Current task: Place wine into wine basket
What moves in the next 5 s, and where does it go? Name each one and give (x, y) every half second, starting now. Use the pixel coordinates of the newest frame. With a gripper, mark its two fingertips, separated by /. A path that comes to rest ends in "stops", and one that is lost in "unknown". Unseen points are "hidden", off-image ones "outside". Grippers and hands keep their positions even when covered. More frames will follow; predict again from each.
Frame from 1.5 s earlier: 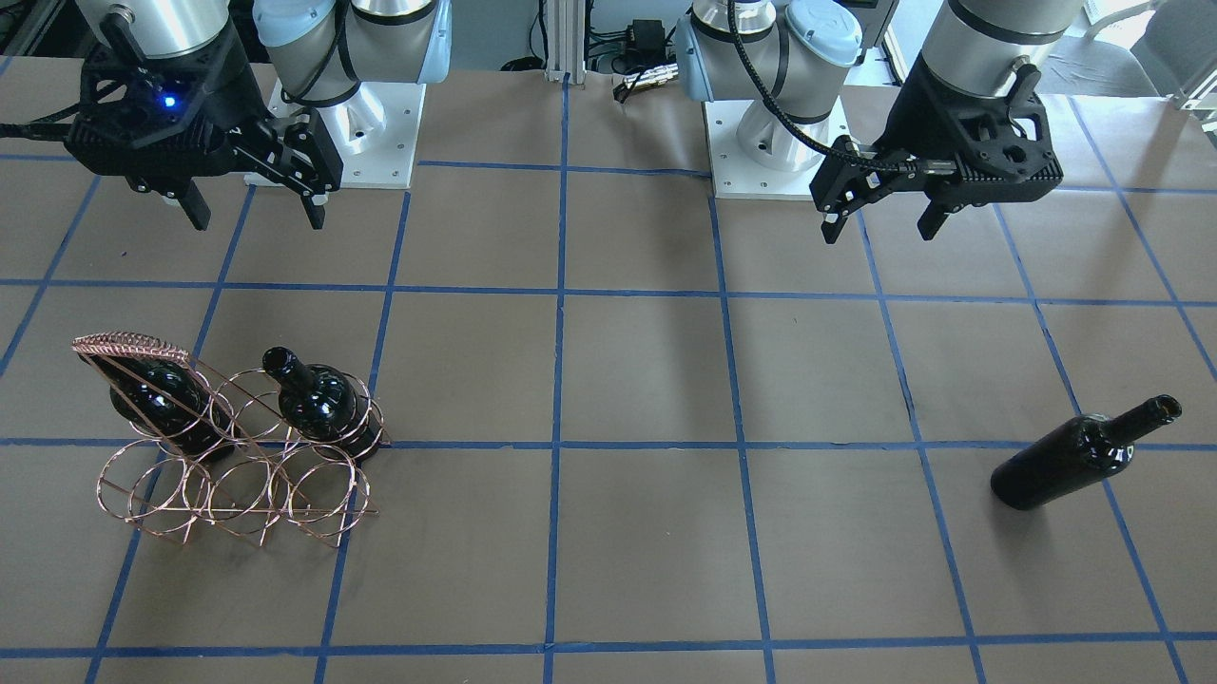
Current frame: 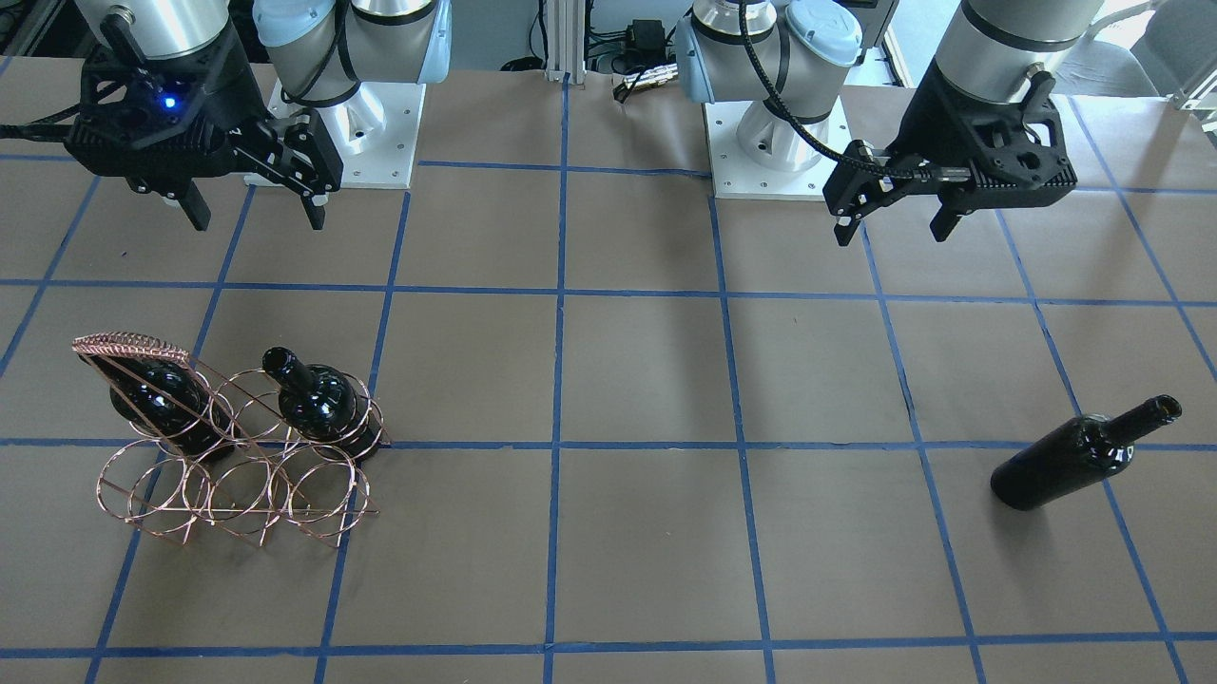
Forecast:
dark wine bottle: (1074, 456) (1074, 456) (1074, 456) (1074, 456) (1074, 456) (1074, 456) (1075, 456) (1076, 455) (1075, 438) (975, 411) (859, 374)
robot's left gripper: (932, 236)/(845, 240) (1007, 250)/(919, 250) (1165, 293)/(1073, 291) outside/(1136, 356) (1214, 412)/(1130, 407) (1186, 429)/(1118, 424) (1174, 431)/(1119, 427) (1154, 428)/(1125, 426) (1155, 408)/(1124, 406) (1037, 371)/(1004, 368) (828, 311)/(798, 306)

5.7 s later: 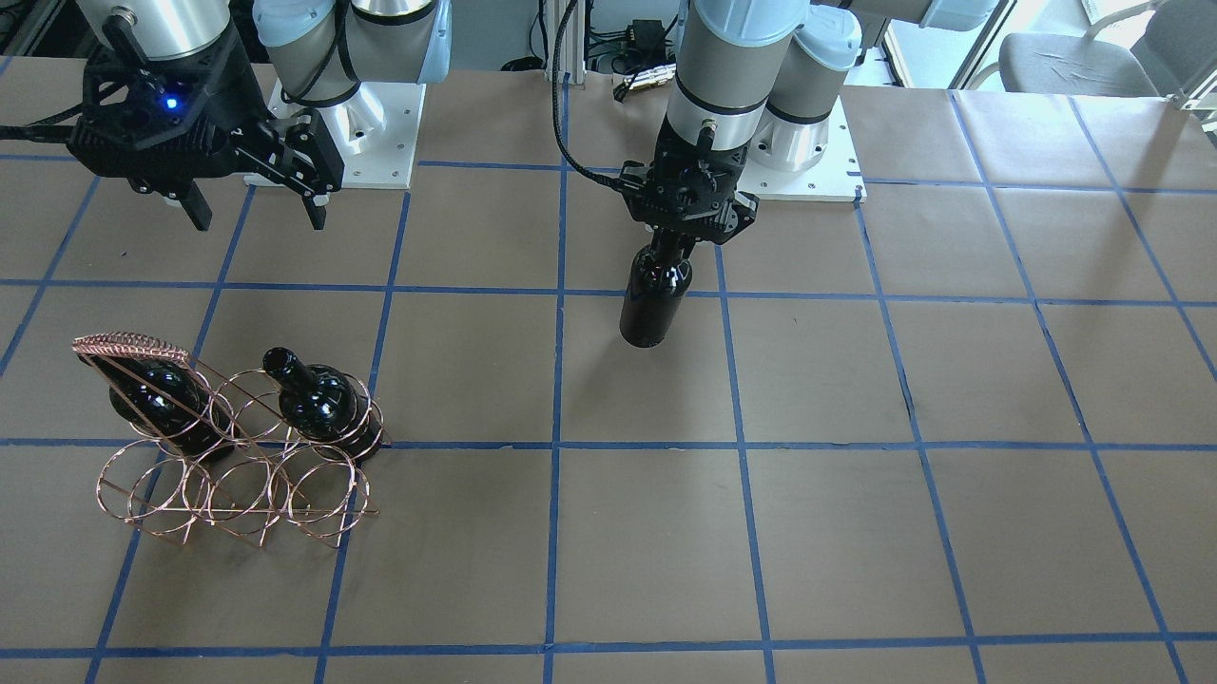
robot's left gripper: (685, 254)/(658, 246) (681, 261)/(654, 255) (675, 256)/(648, 251) (673, 258)/(646, 253) (696, 253)/(632, 241) (829, 256)/(737, 254) (1029, 267)/(932, 278) (1077, 266)/(985, 283) stops
robot's right gripper: (315, 224)/(206, 223) (315, 224)/(206, 223) (316, 223)/(208, 222) (316, 217)/(207, 216) (316, 216)/(207, 215) (314, 215)/(204, 214) (321, 201)/(214, 200) (406, 189)/(308, 180) (616, 182)/(528, 174) (699, 200)/(618, 191) (692, 223)/(617, 214)

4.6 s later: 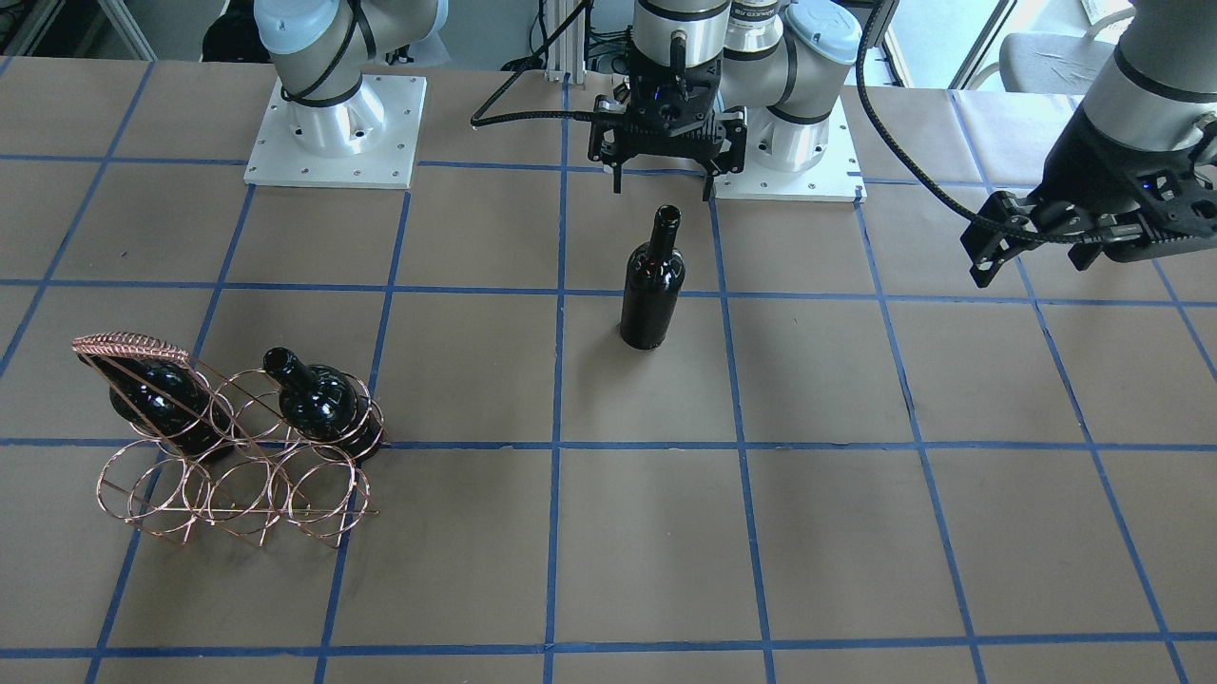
dark wine bottle: (652, 289) (652, 289) (652, 289) (652, 289) (653, 289) (654, 289) (511, 259) (365, 229) (242, 220) (209, 294) (197, 336)
robot's left gripper: (1072, 263)/(982, 280) (1071, 263)/(981, 279) (1070, 262)/(980, 279) (1069, 262)/(979, 278) (1066, 262)/(975, 277) (1044, 265)/(954, 277) (1002, 256)/(913, 263) (960, 252)/(870, 256) (923, 253)/(834, 253) stops
robot's right gripper: (700, 203)/(620, 194) (692, 228)/(618, 220) (701, 252)/(627, 245) (690, 249)/(621, 241) (677, 250)/(634, 245) (669, 251)/(644, 248) (612, 214)/(584, 212) (409, 147)/(374, 147) (220, 140)/(178, 141) (170, 225)/(127, 228) (157, 294)/(115, 298)

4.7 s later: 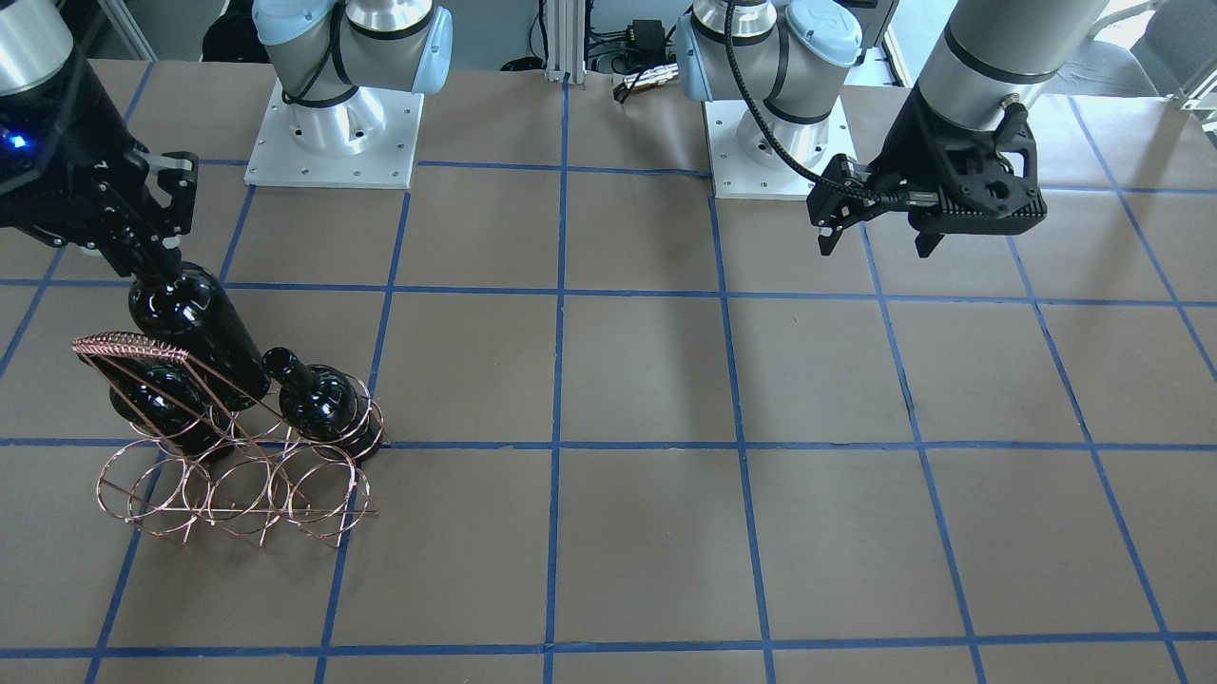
dark wine bottle: (194, 329) (199, 342) (204, 354) (210, 362) (216, 370) (222, 380) (229, 389) (234, 396) stops
robot's right gripper: (163, 269)/(121, 272) (154, 301)/(113, 305) (167, 305)/(127, 309) (173, 310)/(134, 314) (182, 320)/(144, 324) (194, 338)/(158, 342) (205, 349)/(169, 353) (213, 360)/(179, 364) (218, 365)/(184, 369) (221, 371)/(185, 375) (223, 332)/(115, 340)

